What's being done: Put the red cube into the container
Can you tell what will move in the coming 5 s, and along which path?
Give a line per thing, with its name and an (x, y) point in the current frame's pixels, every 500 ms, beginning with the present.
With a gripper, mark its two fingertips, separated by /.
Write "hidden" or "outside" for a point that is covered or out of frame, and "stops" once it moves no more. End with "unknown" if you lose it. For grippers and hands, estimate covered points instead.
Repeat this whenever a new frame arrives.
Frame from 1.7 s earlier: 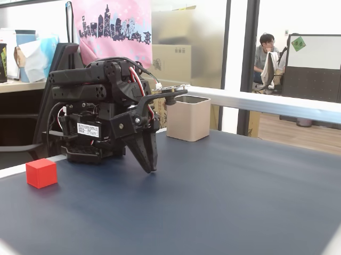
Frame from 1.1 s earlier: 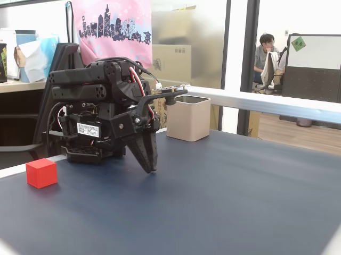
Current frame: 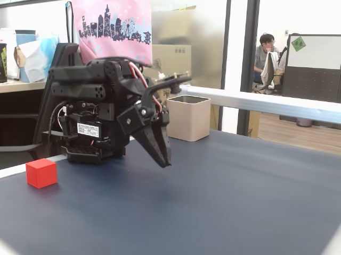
red cube: (41, 173) (41, 173) (41, 173) (41, 173) (41, 173) (41, 173) (41, 173) (40, 173) (39, 172) (65, 161) (139, 131)
gripper: (162, 170)/(163, 170) (155, 144)/(155, 144) (87, 135)/(91, 135) (36, 137)/(44, 139) (30, 146)/(56, 153) (28, 164)/(55, 173) (29, 172)/(54, 181) (29, 173)/(49, 182) (25, 175)/(34, 179) (27, 176)/(34, 179) (129, 144)/(142, 142)

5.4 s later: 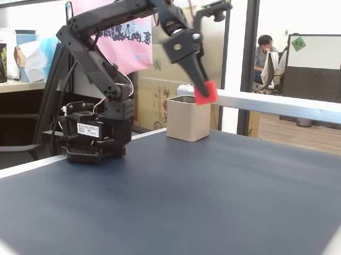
red cube: (206, 92) (198, 82) (188, 82) (186, 84) (189, 85) (190, 85) hidden hidden hidden hidden hidden
gripper: (205, 103)/(208, 101) (205, 86)/(202, 84) (195, 83)/(191, 82) (192, 84)/(188, 82) (194, 84)/(190, 83) (195, 84)/(191, 83) (196, 85)/(189, 82) (197, 84)/(187, 80) (196, 84)/(187, 80) (202, 82)/(202, 82) (233, 86)/(233, 86)

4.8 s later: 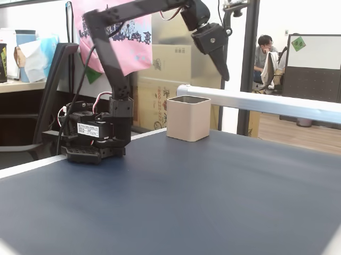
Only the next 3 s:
gripper: (227, 77)/(227, 77) (207, 116)/(207, 116) (168, 159)/(168, 159) (154, 173)/(154, 173) (144, 174)/(144, 174) stops

